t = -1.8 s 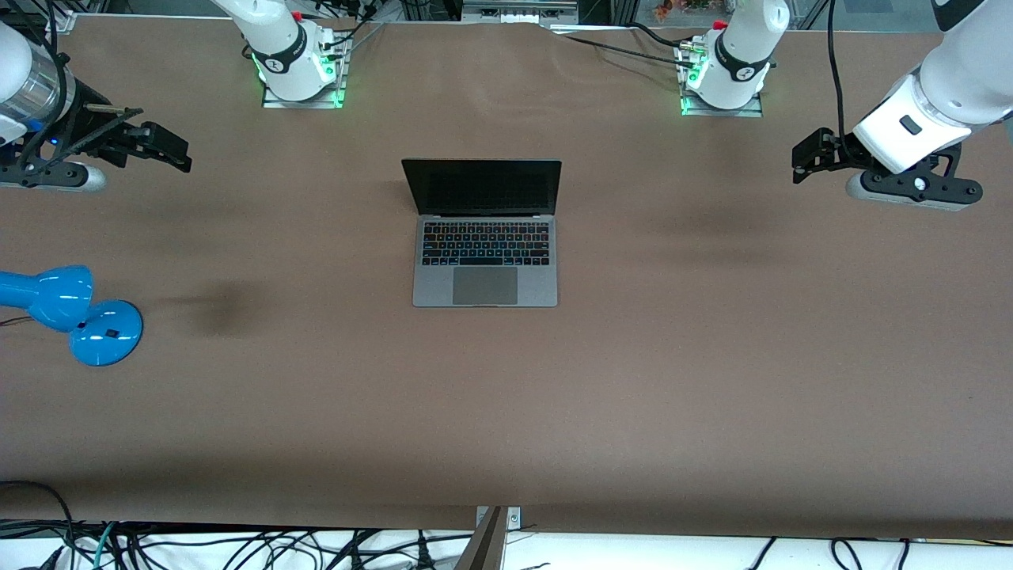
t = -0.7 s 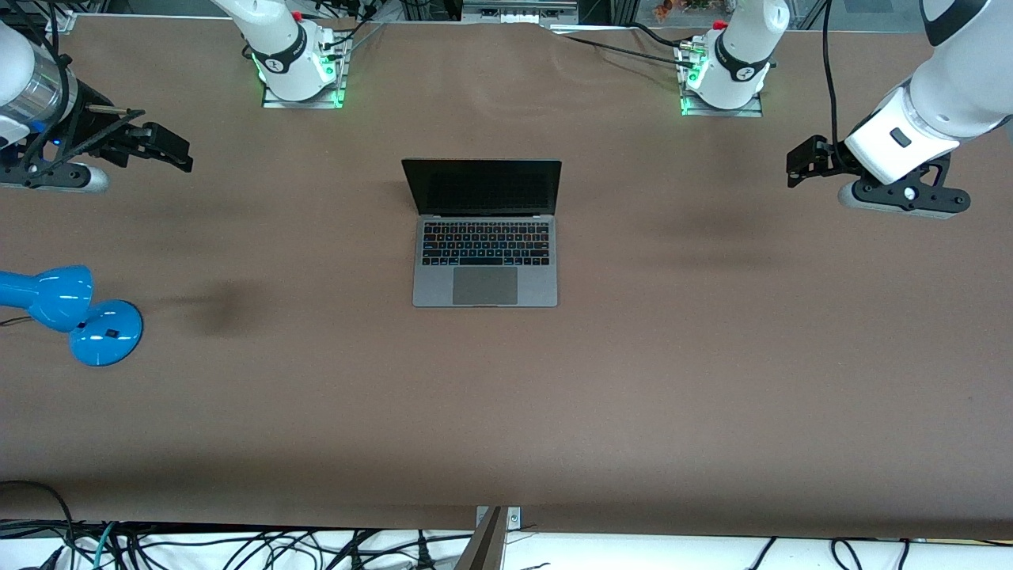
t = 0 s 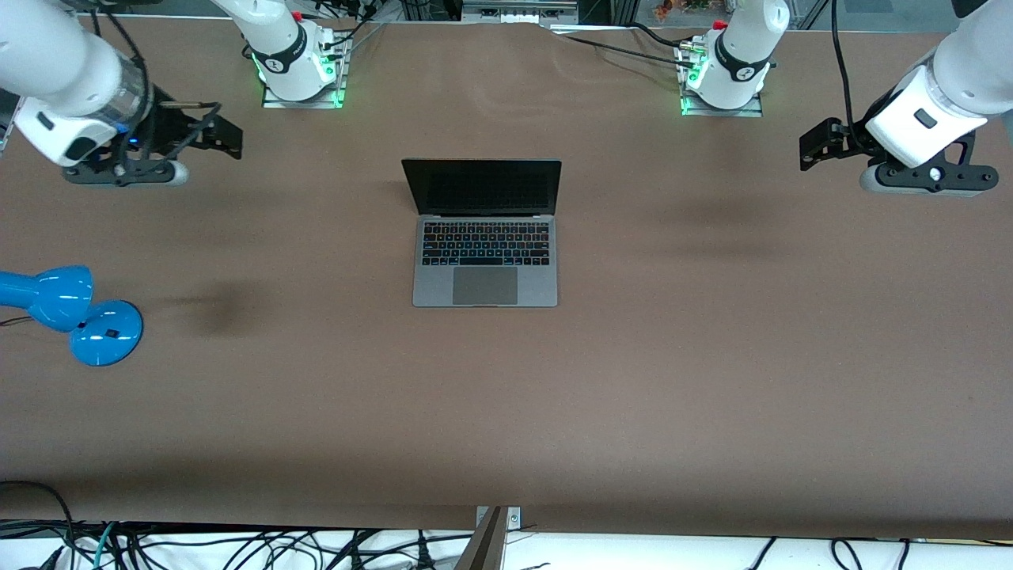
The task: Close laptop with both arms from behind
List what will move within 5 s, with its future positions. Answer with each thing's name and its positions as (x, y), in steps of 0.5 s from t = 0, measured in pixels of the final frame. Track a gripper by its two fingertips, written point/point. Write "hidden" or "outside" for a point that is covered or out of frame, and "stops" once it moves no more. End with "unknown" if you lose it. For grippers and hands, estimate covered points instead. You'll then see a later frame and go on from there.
grey laptop: (484, 233) (484, 233) (484, 233) (484, 233) (484, 233) (484, 233) (484, 233) (484, 239) (484, 249) (484, 257) (484, 260)
robot's left gripper: (803, 165)/(866, 167) (782, 166)/(841, 171) (756, 166)/(786, 169) (661, 152)/(671, 152) (602, 153)/(607, 153) (562, 142)/(563, 142) (543, 133)/(544, 133) (536, 141)/(536, 141) (535, 168)/(535, 168) (542, 191)/(542, 191) (547, 222)/(547, 222)
robot's right gripper: (178, 154)/(237, 153) (245, 141)/(304, 134) (323, 116)/(378, 111) (364, 109)/(403, 107) (398, 108)/(400, 108) (422, 129)/(424, 129) (433, 148)/(435, 148) (436, 170)/(439, 169) (433, 194)/(436, 194) (429, 217)/(432, 217) (424, 237)/(427, 237)

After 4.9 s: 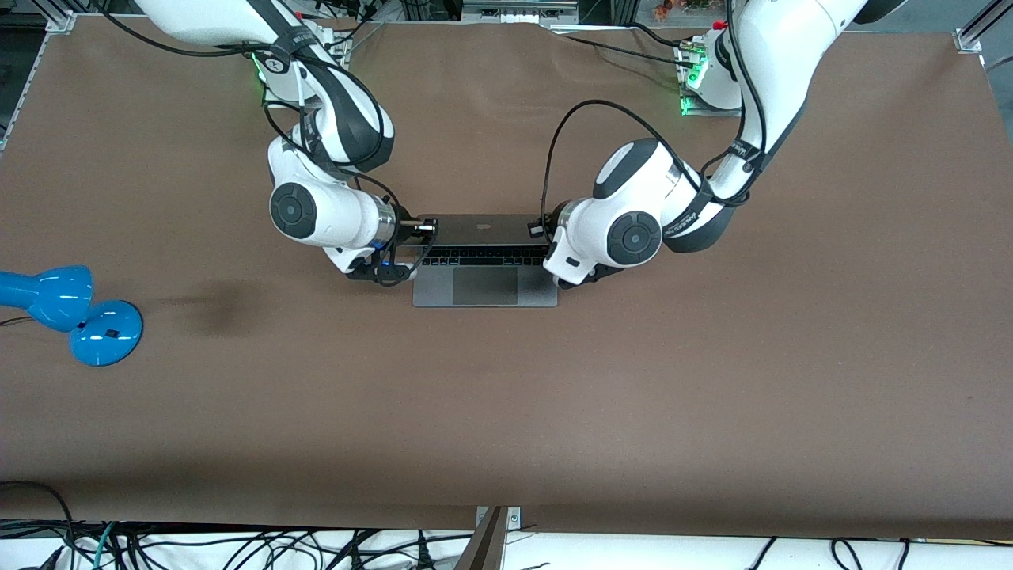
robot's left gripper: (547, 218)/(547, 218) (542, 245)/(543, 245) (540, 260)/(541, 260) (543, 269)/(543, 268) (543, 273)/(543, 273) (543, 273)/(543, 273) (543, 275)/(545, 274) (538, 288)/(565, 275) (573, 287)/(617, 269) (698, 235)/(752, 219) (757, 166)/(819, 158)
robot's right gripper: (426, 232)/(429, 232) (423, 256)/(426, 256) (425, 274)/(428, 274) (424, 286)/(427, 286) (425, 290)/(428, 290) (426, 293)/(429, 293) (421, 298)/(434, 298) (369, 294)/(409, 293) (261, 251)/(311, 254) (177, 221)/(233, 229) (102, 193)/(166, 198)

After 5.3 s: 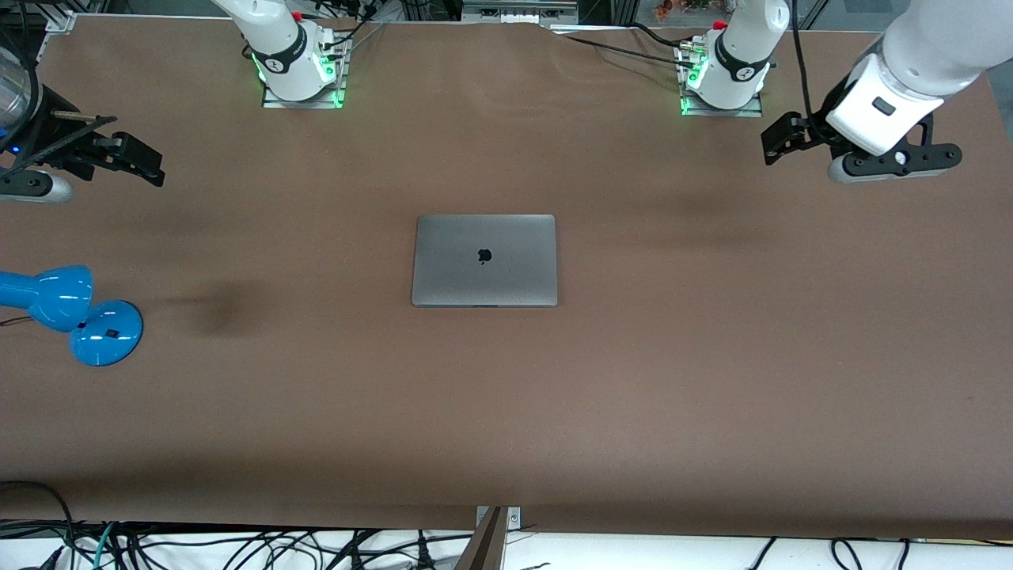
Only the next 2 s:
robot's left gripper: (769, 159)/(831, 154) (814, 159)/(877, 162) (798, 152)/(861, 158) (812, 153)/(878, 158) (814, 156)/(879, 161)
robot's right gripper: (94, 175)/(159, 180) (93, 162)/(157, 167) (100, 163)/(163, 168) (102, 164)/(165, 168) (112, 162)/(173, 164)

